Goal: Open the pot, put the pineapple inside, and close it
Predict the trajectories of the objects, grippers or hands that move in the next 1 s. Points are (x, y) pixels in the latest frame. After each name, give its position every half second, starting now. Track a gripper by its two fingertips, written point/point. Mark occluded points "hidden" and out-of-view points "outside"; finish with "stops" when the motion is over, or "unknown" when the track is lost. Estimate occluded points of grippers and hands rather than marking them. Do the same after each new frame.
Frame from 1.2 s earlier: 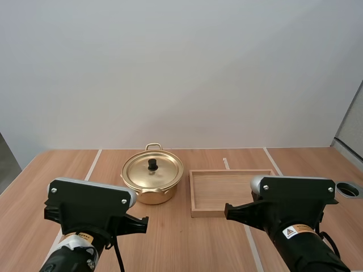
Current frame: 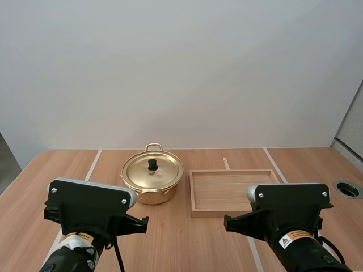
left gripper: (48, 210)/(146, 222) (44, 214)/(143, 218) (44, 219)/(143, 215)

